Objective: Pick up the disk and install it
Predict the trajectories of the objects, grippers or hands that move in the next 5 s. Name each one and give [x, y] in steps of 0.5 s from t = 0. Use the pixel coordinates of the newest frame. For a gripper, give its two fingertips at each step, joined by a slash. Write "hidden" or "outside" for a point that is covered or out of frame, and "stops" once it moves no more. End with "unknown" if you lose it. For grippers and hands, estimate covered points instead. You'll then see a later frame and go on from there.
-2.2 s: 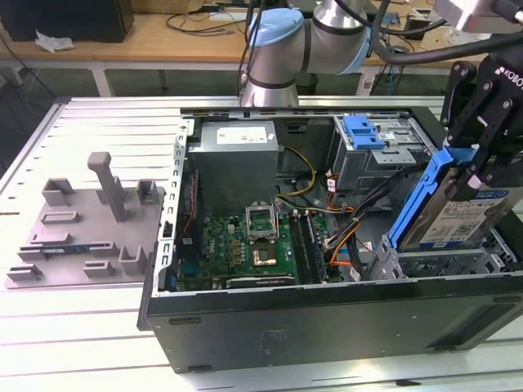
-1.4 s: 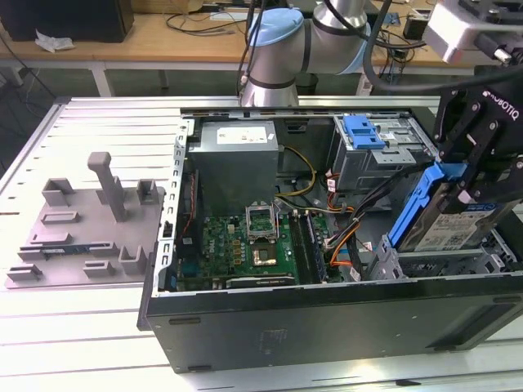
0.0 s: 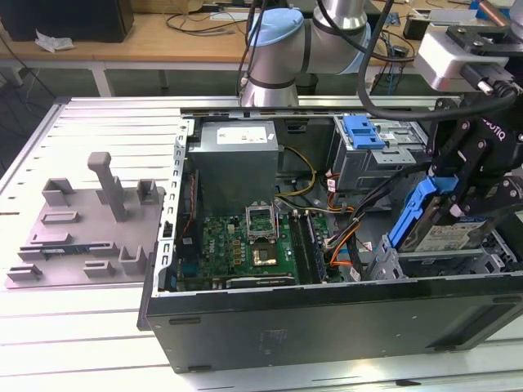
hard disk in blue caddy: [442, 225] [425, 251] [418, 261] stops
gripper: [431, 199]/[442, 218] [429, 196]/[445, 222] [429, 194]/[445, 223] [429, 194]/[445, 223] [429, 194]/[445, 223] [426, 191]/[443, 219] [419, 178]/[434, 203] [411, 166]/[427, 187] [416, 171]/[434, 190] [422, 170]/[441, 186] [427, 168]/[446, 184]

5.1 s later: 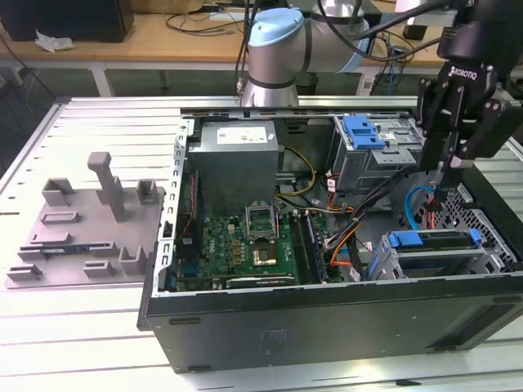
gripper: [430, 167]/[449, 181] [447, 163]/[467, 177] [449, 165]/[468, 179] [447, 168]/[463, 182] [450, 171]/[465, 184] [458, 172]/[474, 184] [450, 172]/[462, 182] [449, 175]/[457, 181] [450, 177]/[458, 183] [447, 180]/[453, 186] [445, 182]/[451, 188]

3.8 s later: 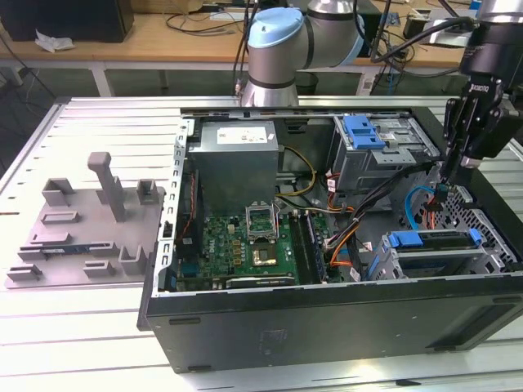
gripper: [451, 176]/[459, 182] [448, 179]/[455, 185] [445, 182]/[451, 188] stops

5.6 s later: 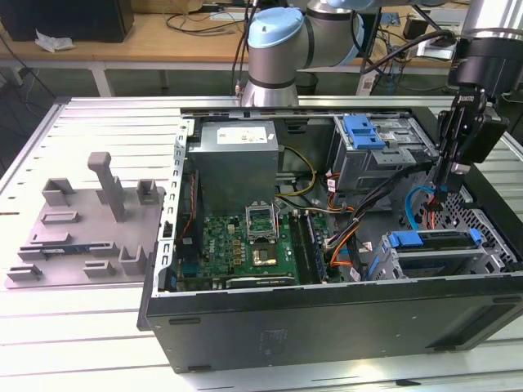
black power connector with red and orange wires: [440, 194] [440, 194] [440, 194] [441, 197] [442, 197] [443, 200] [444, 204] [445, 209] [446, 214] [447, 218] [448, 220]
gripper: [443, 184]/[450, 189] [445, 186]/[447, 187] [446, 189]/[448, 190] [446, 192]/[448, 193] [449, 190]/[451, 191] [451, 197]/[453, 199] [454, 211]/[457, 213] [452, 212]/[454, 214] [451, 211]/[453, 213] [452, 212]/[454, 215] [453, 215]/[456, 218]

